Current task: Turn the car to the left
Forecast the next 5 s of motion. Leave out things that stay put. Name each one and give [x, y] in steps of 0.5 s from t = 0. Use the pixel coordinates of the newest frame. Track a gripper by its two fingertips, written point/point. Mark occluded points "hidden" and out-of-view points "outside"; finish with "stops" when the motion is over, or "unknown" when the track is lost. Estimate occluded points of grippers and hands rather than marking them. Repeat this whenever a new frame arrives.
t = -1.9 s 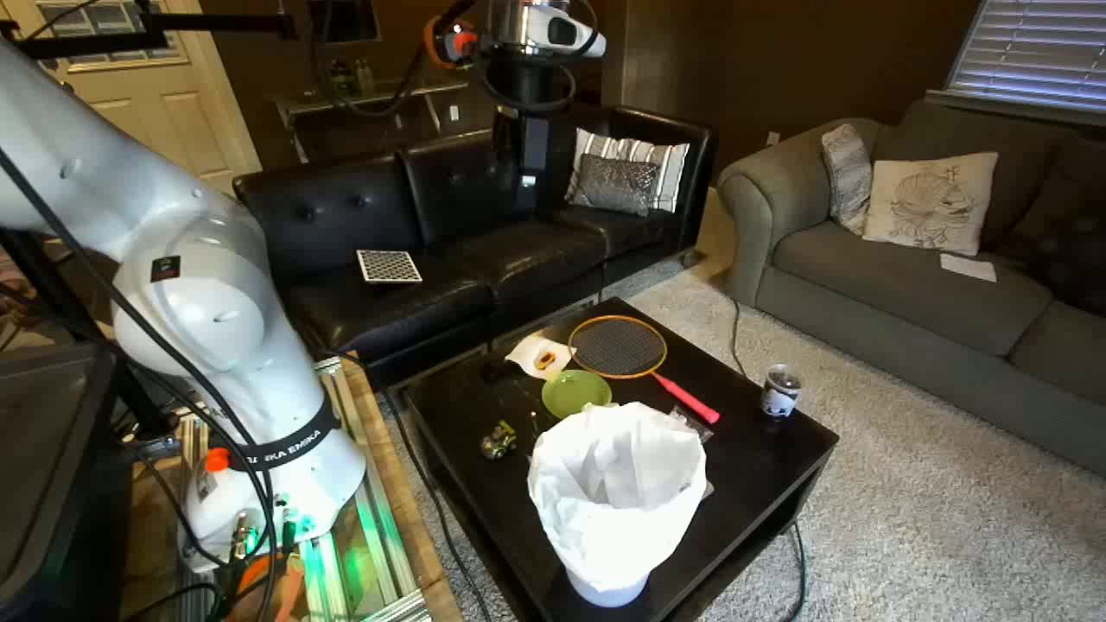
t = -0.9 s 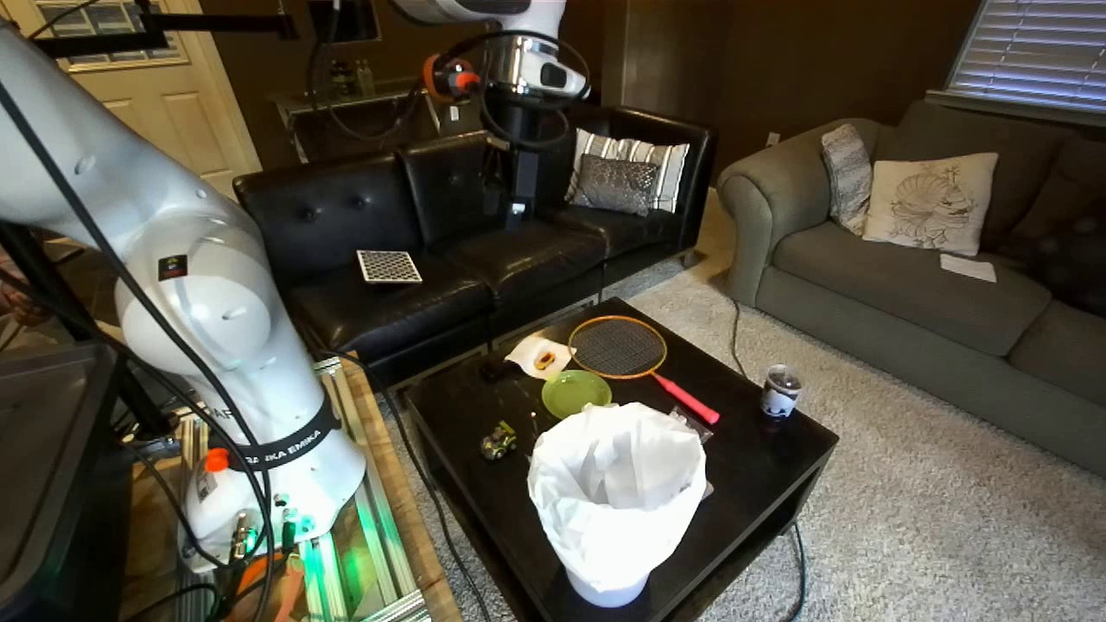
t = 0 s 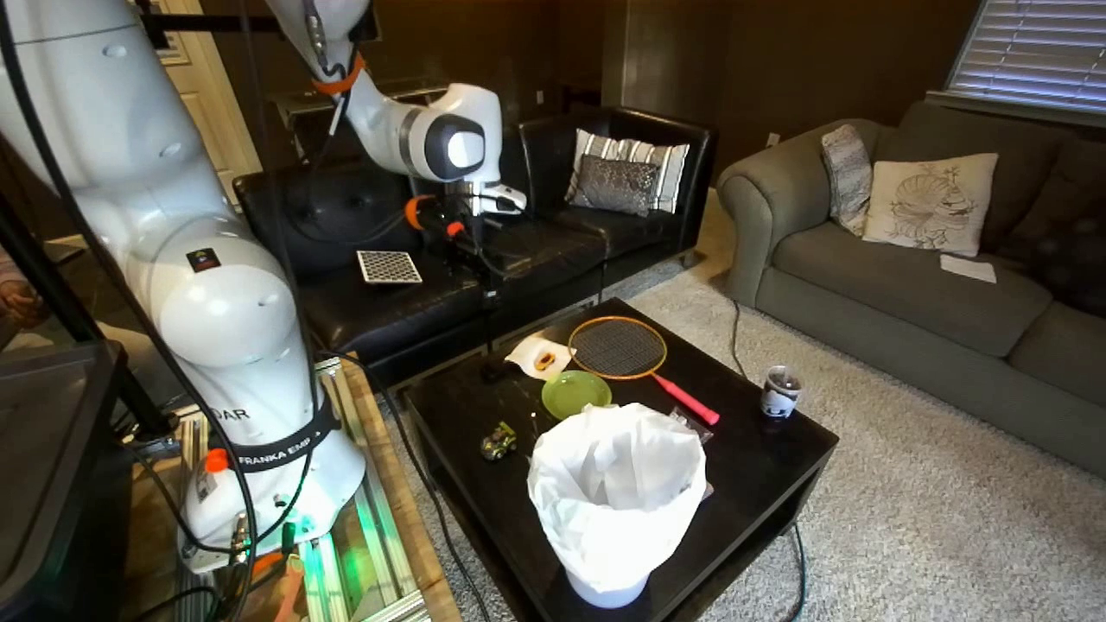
gripper: [488, 306]/[461, 291] [482, 322]/[453, 306] [487, 338]/[455, 323] [489, 385]/[456, 371] [500, 410]/[472, 393] [506, 425]/[480, 407] [509, 436]/[484, 417] [508, 443]/[484, 423] [510, 445]/[486, 425] [511, 447]/[487, 427] [510, 450]/[493, 434]

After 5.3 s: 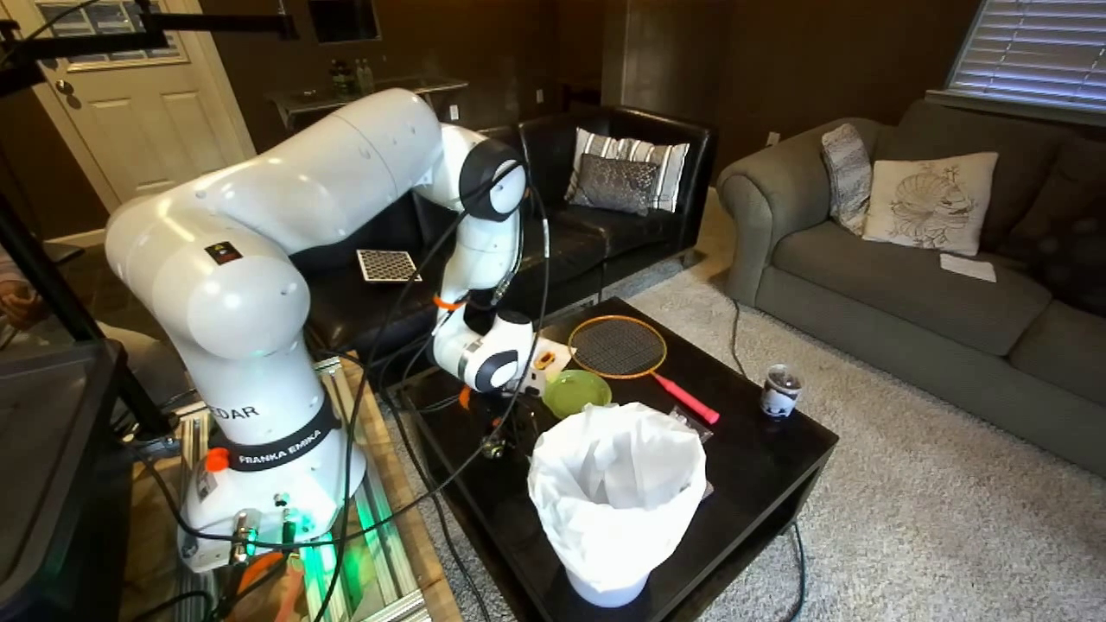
gripper: [509, 449]/[493, 434] [504, 441]/[493, 423] [499, 438]/[496, 419] [494, 437]/[493, 419] [501, 435]/[503, 415] [492, 439]/[502, 420] [497, 443]/[512, 425] [497, 447]/[515, 430] stops

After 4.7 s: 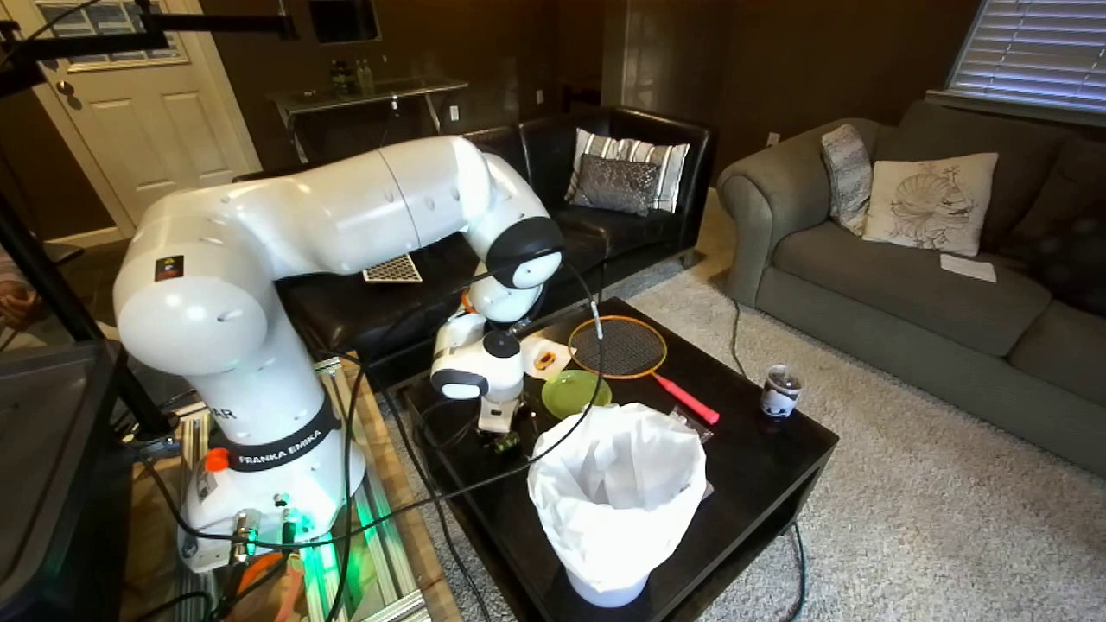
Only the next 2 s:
gripper: [493, 447]/[517, 432] [498, 444]/[527, 425] [503, 424]/[532, 403] [498, 412]/[528, 391] [491, 399]/[520, 376]

